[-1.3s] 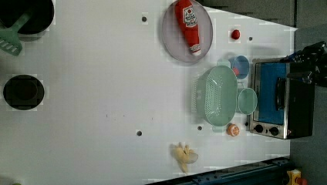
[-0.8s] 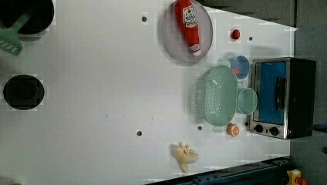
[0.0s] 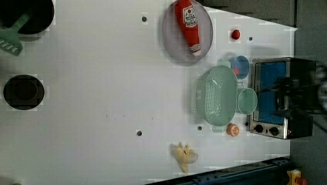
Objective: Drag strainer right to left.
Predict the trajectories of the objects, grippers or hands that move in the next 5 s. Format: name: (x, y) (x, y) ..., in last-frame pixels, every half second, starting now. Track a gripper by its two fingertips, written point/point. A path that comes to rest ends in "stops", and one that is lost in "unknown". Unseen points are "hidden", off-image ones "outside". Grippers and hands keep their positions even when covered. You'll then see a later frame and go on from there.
green oval strainer: (216, 96) (216, 96) (216, 96) (215, 97) (212, 96) (199, 98) (185, 98) (172, 97) (158, 101) (147, 101) (136, 101)
black robot gripper: (260, 91)/(271, 113) (229, 89)/(237, 111) (211, 88)/(212, 109) (206, 89)/(205, 109) (202, 88)/(202, 109) (186, 90)/(187, 111) (169, 90)/(171, 111) (154, 89)/(157, 111) (140, 91)/(143, 115) (126, 89)/(129, 114) (114, 90)/(118, 116)

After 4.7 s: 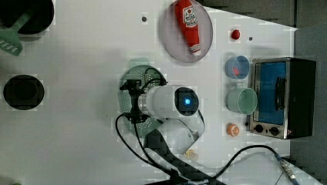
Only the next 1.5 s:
green oval strainer: (143, 100) (131, 102) stops
black robot gripper: (120, 88)/(123, 114) (110, 92)/(114, 118) (116, 93)/(122, 119) (121, 94)/(128, 120)

